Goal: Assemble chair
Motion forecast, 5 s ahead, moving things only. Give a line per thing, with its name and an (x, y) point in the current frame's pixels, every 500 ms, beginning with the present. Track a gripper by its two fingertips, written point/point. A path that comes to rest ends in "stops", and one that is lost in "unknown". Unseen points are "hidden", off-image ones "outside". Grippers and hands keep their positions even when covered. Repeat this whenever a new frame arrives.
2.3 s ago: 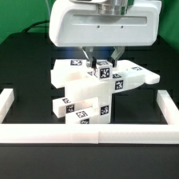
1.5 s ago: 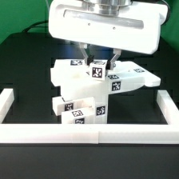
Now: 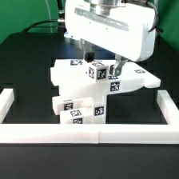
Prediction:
white cube nut: (98, 71) (98, 71) (98, 71) (98, 71) (97, 71) (97, 71) (93, 71) (92, 71) (92, 71) (94, 71) (98, 71)
gripper: (91, 62)/(113, 73) (85, 64)/(115, 72) (84, 66)/(117, 70) (82, 68)/(114, 68) (88, 69)/(105, 68) (87, 67)/(101, 67) (86, 66)/(100, 68) (87, 65)/(99, 70) (90, 65)/(99, 70) (96, 66)/(100, 71) (101, 66)/(100, 72)

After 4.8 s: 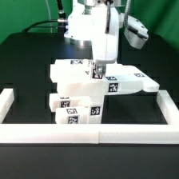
white chair assembly: (95, 89) (97, 89) (102, 89) (104, 89) (104, 89) (104, 89) (101, 89) (94, 89) (90, 88) stops
white cube nut: (97, 71) (102, 71) (115, 72) (122, 73) (122, 73) (122, 73) (115, 73) (100, 72) (93, 72) stops
gripper: (99, 66)/(100, 71) (102, 66)/(100, 72) (99, 65)/(104, 77) (96, 65)/(109, 77) (95, 62)/(108, 74) (91, 52)/(102, 62) (80, 54)/(90, 66) (73, 62)/(82, 75) (65, 64)/(73, 77) (68, 54)/(77, 65) (72, 49)/(83, 60)

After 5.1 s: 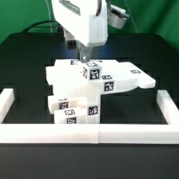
white chair assembly: (90, 88) (90, 88) (90, 88) (90, 88) (90, 88) (89, 89) (88, 89) (88, 89) (90, 89) (92, 90) (95, 90)
white cube nut: (93, 72) (93, 72) (93, 72) (93, 72) (93, 72) (90, 72) (87, 72) (87, 72) (88, 73) (89, 73) (90, 73)
gripper: (72, 50)/(83, 61) (76, 56)/(103, 64) (77, 60)/(110, 63) (76, 63)/(108, 62) (71, 69)/(103, 68) (75, 70)/(99, 69) (80, 69)/(94, 70) (80, 68)/(94, 71) (82, 68)/(93, 72) (84, 67)/(92, 72) (87, 67)/(89, 72)

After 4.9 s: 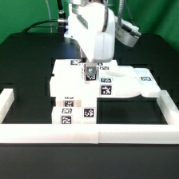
gripper: (86, 67)/(90, 72) (89, 67)/(89, 72) (91, 66)/(88, 75) (95, 59)/(99, 70) (97, 55)/(106, 65) (102, 49)/(118, 58) (102, 47)/(121, 54) (107, 47)/(138, 49) (107, 48)/(138, 47) (122, 51)/(151, 51) (122, 51)/(148, 50)

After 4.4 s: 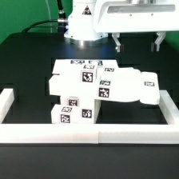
white cube nut: (129, 74) (129, 74) (129, 74) (129, 74) (129, 74) (129, 74) (129, 74) (126, 74) (118, 64) (116, 60) (108, 53)
gripper: (123, 52)/(151, 51) (123, 51)/(150, 50) (116, 53)/(141, 52) (116, 60)/(140, 58) (115, 66)/(139, 65) (119, 71)/(142, 70) (119, 75)/(138, 75) (122, 76)/(132, 75) (112, 64)/(123, 64) (110, 61)/(120, 61) (98, 50)/(111, 50)

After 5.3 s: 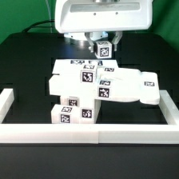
white cube nut: (103, 50) (94, 49) (96, 54) (96, 55) (96, 56) (97, 56) (95, 52) (94, 50) (96, 53) (96, 55) (94, 56)
gripper: (97, 51)/(109, 51) (86, 50)/(100, 50) (88, 56)/(101, 55) (88, 57)/(101, 56) (89, 57)/(102, 56) (89, 57)/(102, 57) (87, 55)/(100, 55) (86, 51)/(99, 50) (88, 54)/(101, 53) (88, 57)/(101, 56) (86, 58)/(99, 57)

